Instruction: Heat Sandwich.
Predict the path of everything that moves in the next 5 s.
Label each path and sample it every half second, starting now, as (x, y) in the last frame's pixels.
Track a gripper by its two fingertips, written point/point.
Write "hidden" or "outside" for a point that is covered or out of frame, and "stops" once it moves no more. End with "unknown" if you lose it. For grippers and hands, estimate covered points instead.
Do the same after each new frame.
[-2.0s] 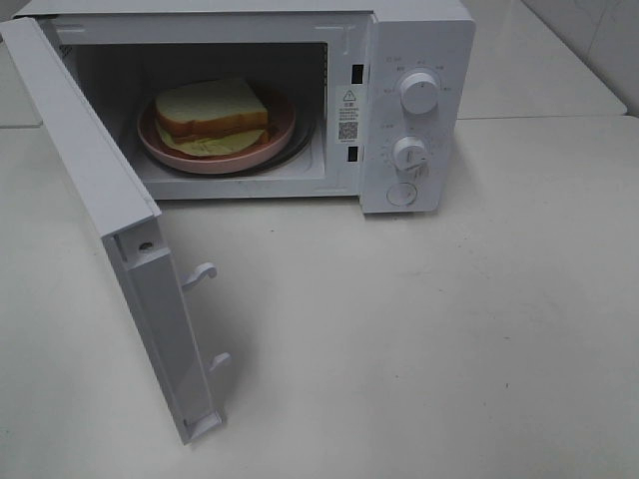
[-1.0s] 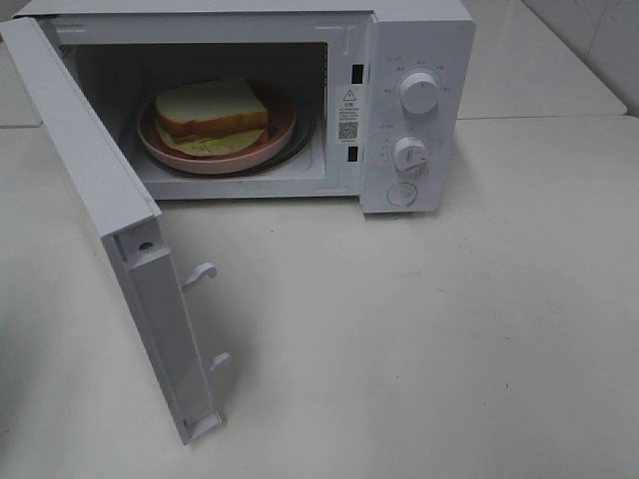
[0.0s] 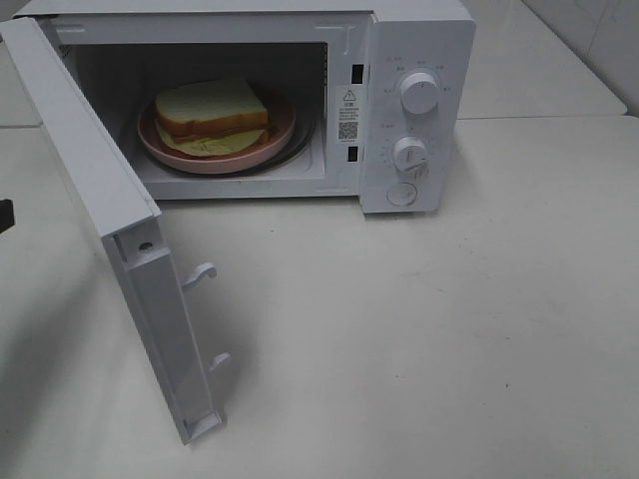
white microwave door: (108, 216) (134, 196) (198, 147) (203, 124) (204, 120) stops
left gripper: outside (66, 146)/(71, 156) (126, 120)/(131, 130) (194, 98)/(202, 105) (254, 97)/(262, 103) (272, 101)/(280, 106) (256, 130)/(264, 135) (245, 245)/(254, 250) (166, 271)/(176, 276) outside outside

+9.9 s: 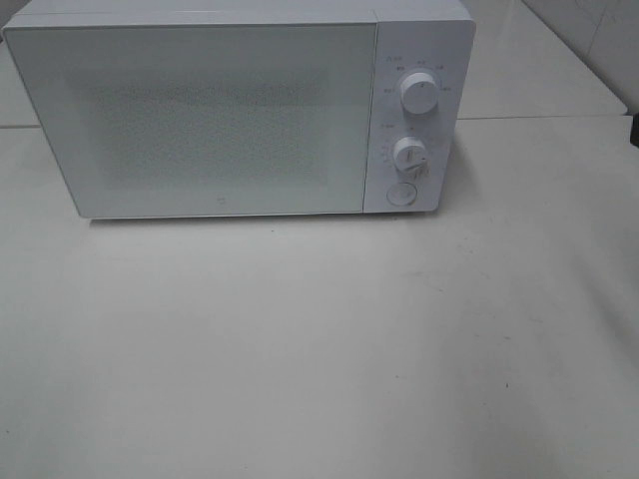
right gripper: (632, 138)/(635, 121) (571, 131)/(576, 115) (510, 152)/(516, 139) (453, 174)/(462, 164) (410, 163)/(427, 162) (402, 152)/(433, 154) (383, 143)/(442, 146) (368, 148)/(441, 148) (374, 154)/(443, 154) (382, 150)/(441, 151) (389, 150)/(432, 152)

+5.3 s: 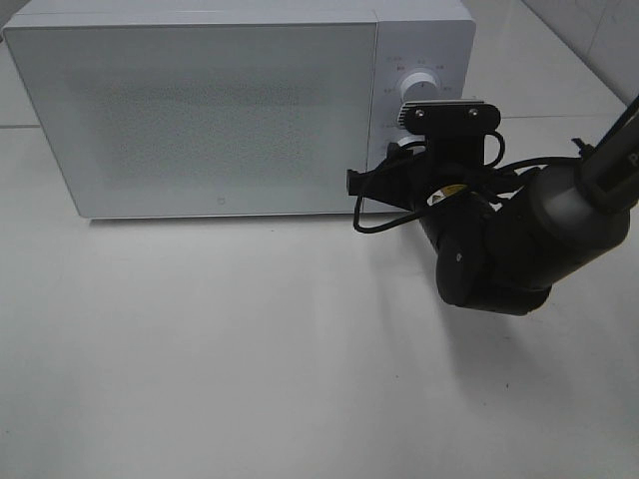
right gripper: (393, 150)/(427, 153) (396, 144)/(426, 160) (404, 139)/(419, 168) (409, 137)/(414, 170) (414, 137)/(409, 171) (415, 137)/(407, 172) (409, 134)/(404, 180) (410, 128)/(405, 198) (404, 155)/(412, 181) (395, 190)/(420, 156) (467, 249)/(469, 219)

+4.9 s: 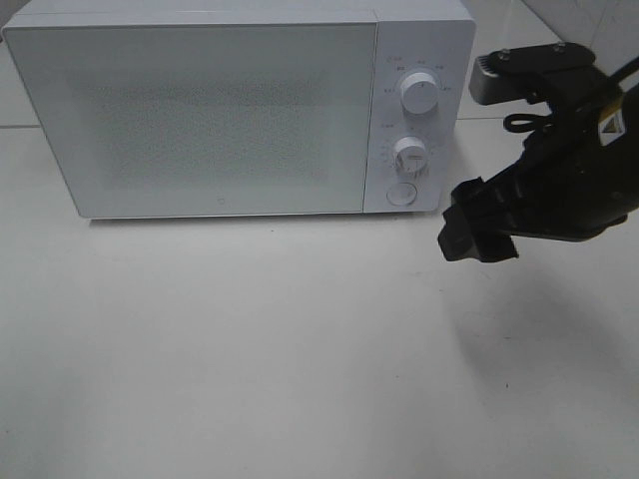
right gripper: (444, 247)/(448, 215) (557, 255)/(550, 235) outside outside outside outside outside outside outside (583, 109)/(591, 91) (559, 121)/(567, 102)

